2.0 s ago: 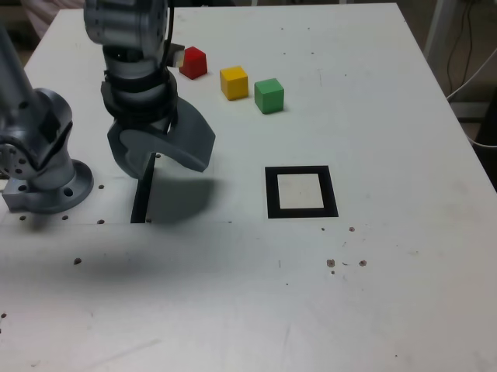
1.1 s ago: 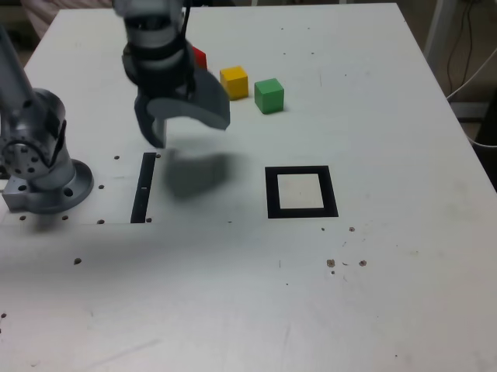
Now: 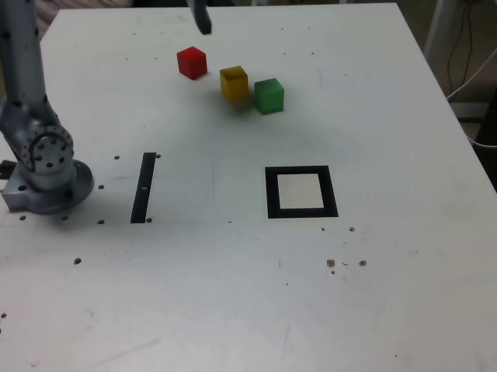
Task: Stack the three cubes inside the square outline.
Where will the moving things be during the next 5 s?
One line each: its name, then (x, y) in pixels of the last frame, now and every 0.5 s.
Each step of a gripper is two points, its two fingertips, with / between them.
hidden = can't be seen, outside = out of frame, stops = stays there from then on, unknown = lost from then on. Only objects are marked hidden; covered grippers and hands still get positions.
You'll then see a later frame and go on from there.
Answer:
red cube: (192, 63) (192, 63) (192, 63) (192, 63) (192, 63) (192, 63) (192, 63) (192, 63) (196, 60) (207, 48) (230, 77)
gripper: (264, 14)/(208, 23) (220, 14)/(170, 25) (219, 26)/(173, 31) (215, 37)/(172, 43) (218, 43)/(177, 50) (216, 56)/(178, 62) (208, 67)/(181, 71) (201, 75)/(184, 77) (201, 68)/(188, 71) (210, 59)/(194, 60) (249, 106)/(230, 106)

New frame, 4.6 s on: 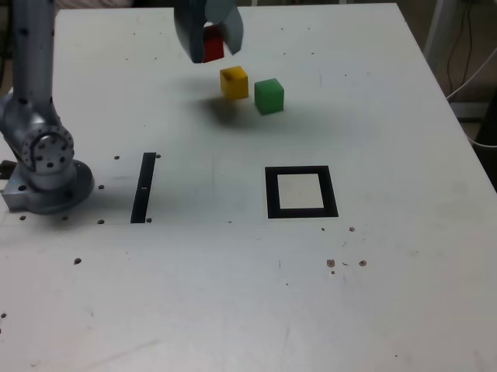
red cube: (210, 45) (236, 86) (261, 126) (280, 156) (291, 164) (302, 177) (296, 173) stops
gripper: (217, 57)/(200, 58) (260, 120)/(240, 119) (280, 152)/(258, 149) (291, 172)/(269, 169) (298, 180)/(278, 176) (312, 193)/(288, 190) (337, 189)/(275, 181) (338, 177)/(273, 168) (314, 84)/(252, 79) (273, 57)/(220, 57) (258, 73)/(209, 72)

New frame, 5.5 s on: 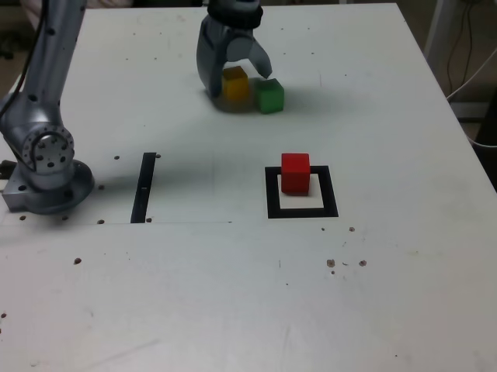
yellow cube: (234, 83) (234, 83) (235, 83) (233, 79) (238, 68) (262, 102) (282, 136) (287, 141) (290, 147) (296, 152) (296, 152)
gripper: (257, 91)/(214, 90) (247, 99)/(216, 100) (231, 84)/(222, 86) (232, 83)/(226, 84) (222, 44)/(216, 44) (263, 105)/(255, 106) (277, 137)/(269, 137) (287, 144)/(279, 143) (302, 149)/(279, 147) (340, 154)/(279, 150) (343, 155)/(276, 150)

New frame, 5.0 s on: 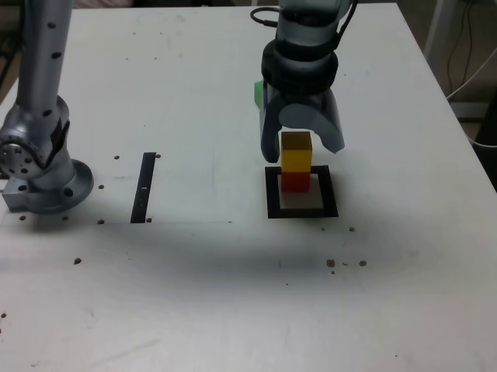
green cube: (269, 96) (269, 96) (269, 96) (269, 96) (269, 96) (269, 96) (270, 96) (273, 81) (279, 79) (286, 91) (292, 103)
gripper: (343, 155)/(276, 150) (317, 117)/(250, 113) (301, 72)/(241, 75) (294, 87)/(244, 90) (285, 100)/(252, 101) (269, 96)/(254, 97) (263, 92)/(258, 92) (266, 92)/(262, 92) (280, 46)/(274, 46) (294, 90)/(288, 90) (288, 96)/(283, 96)

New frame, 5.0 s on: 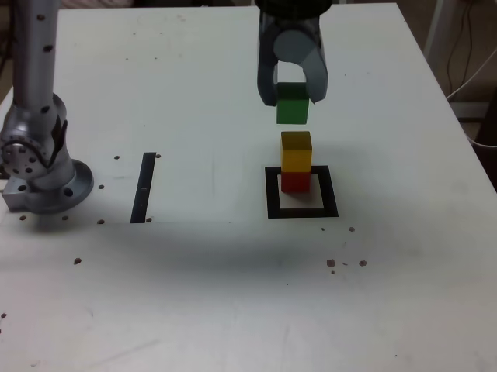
green cube: (292, 103) (294, 113) (296, 116) (297, 118) (296, 121) (296, 124) (296, 127) stops
gripper: (288, 96)/(283, 96) (288, 108)/(281, 108) (295, 107)/(286, 106) (296, 110)/(287, 110) (295, 114)/(287, 114) (295, 117)/(287, 116) (296, 121)/(287, 120) (322, 123)/(286, 122) (348, 119)/(277, 116) (348, 121)/(277, 118) (335, 95)/(261, 94)

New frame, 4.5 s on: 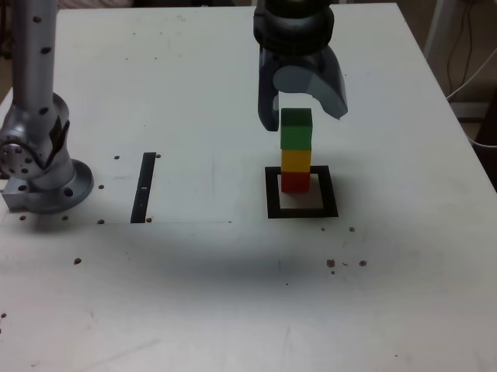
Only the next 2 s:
gripper: (348, 121)/(277, 118) (335, 95)/(261, 94) (263, 109)/(190, 102) (185, 151)/(111, 135) (202, 190)/(128, 178)

